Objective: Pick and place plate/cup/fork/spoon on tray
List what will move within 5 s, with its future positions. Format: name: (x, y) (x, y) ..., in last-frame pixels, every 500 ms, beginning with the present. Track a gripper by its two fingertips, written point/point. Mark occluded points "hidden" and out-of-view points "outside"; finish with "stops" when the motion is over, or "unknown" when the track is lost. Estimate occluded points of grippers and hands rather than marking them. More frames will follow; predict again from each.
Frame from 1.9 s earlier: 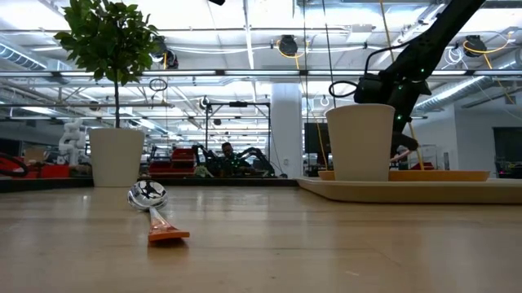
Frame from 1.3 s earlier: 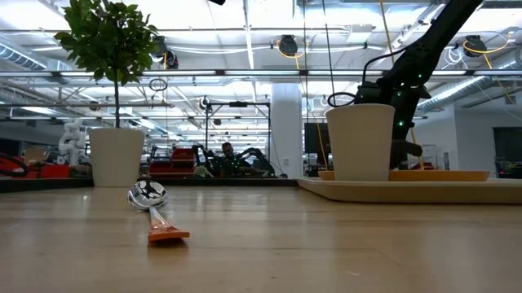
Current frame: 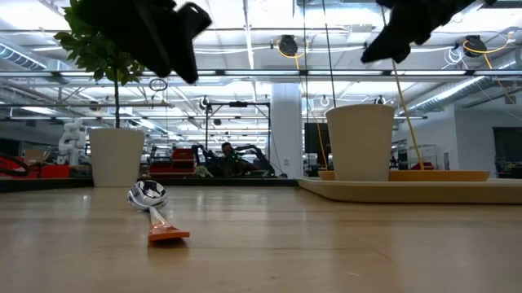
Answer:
metal spoon with orange handle: (155, 210) (155, 210) (156, 211) (165, 210) (209, 193) (243, 124) (245, 113) (245, 114) (245, 115) (244, 115) (272, 121)
robot's left gripper: (198, 80)/(173, 74) (172, 184)/(142, 188) (168, 202)/(150, 205) (165, 227)/(150, 231) (202, 196)/(201, 196) (235, 126)/(235, 126) (237, 117)/(237, 118) (235, 118)/(235, 119) (235, 118)/(235, 118) (243, 98)/(242, 100) (234, 11)/(236, 5)
robot's right gripper: (366, 53)/(364, 57) (382, 6)/(375, 14) (378, 2)/(372, 10) (378, 2)/(372, 10) (344, 27)/(343, 31) (301, 48)/(302, 51) (270, 66)/(273, 73) (263, 103)/(267, 112) (265, 108)/(266, 110) (266, 104)/(266, 105) (292, 78)/(292, 78)

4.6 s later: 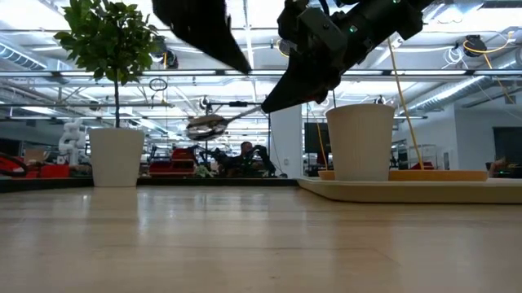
metal spoon with orange handle: (244, 115) (279, 123) (314, 130) (343, 137) hidden hidden hidden hidden hidden hidden hidden
robot's left gripper: (250, 76)/(250, 76) (231, 10)/(233, 5) (243, 21)/(248, 19) (250, 32)/(255, 29) (252, 29)/(257, 25) (253, 28)/(257, 24) (253, 28)/(257, 24) (253, 28)/(257, 24) (253, 28)/(257, 24) (255, 22)/(259, 17) (264, 29)/(268, 22)
robot's right gripper: (268, 102)/(268, 102) (301, 72)/(301, 72) (346, 84)/(346, 84) (350, 134)/(350, 134) (365, 155)/(365, 155) (370, 158)/(370, 158) (377, 164)/(380, 166) (364, 163)/(366, 165) (355, 159)/(356, 159) (341, 66)/(341, 66) (369, 40)/(369, 40)

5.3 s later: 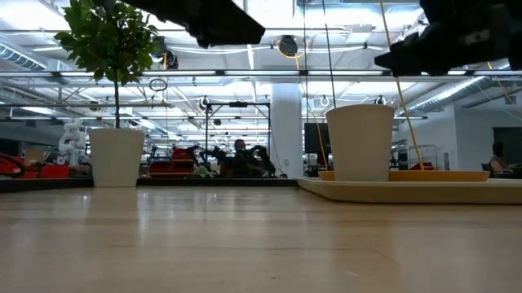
robot's left gripper: (261, 39)/(265, 31) (252, 62)/(252, 60) (236, 63)/(236, 63) (208, 59)/(208, 59) (186, 61)/(186, 61) (165, 71)/(165, 70) (149, 77)/(148, 76) (138, 52)/(138, 51) (127, 66)/(127, 65) (122, 65)/(121, 64) (125, 69)/(124, 68)
robot's right gripper: (377, 54)/(377, 54) (385, 77)/(385, 77) (392, 91)/(392, 91) (410, 68)/(410, 68) (424, 54)/(424, 54) (421, 71)/(421, 71) (419, 64)/(419, 64) (418, 54)/(418, 54) stops

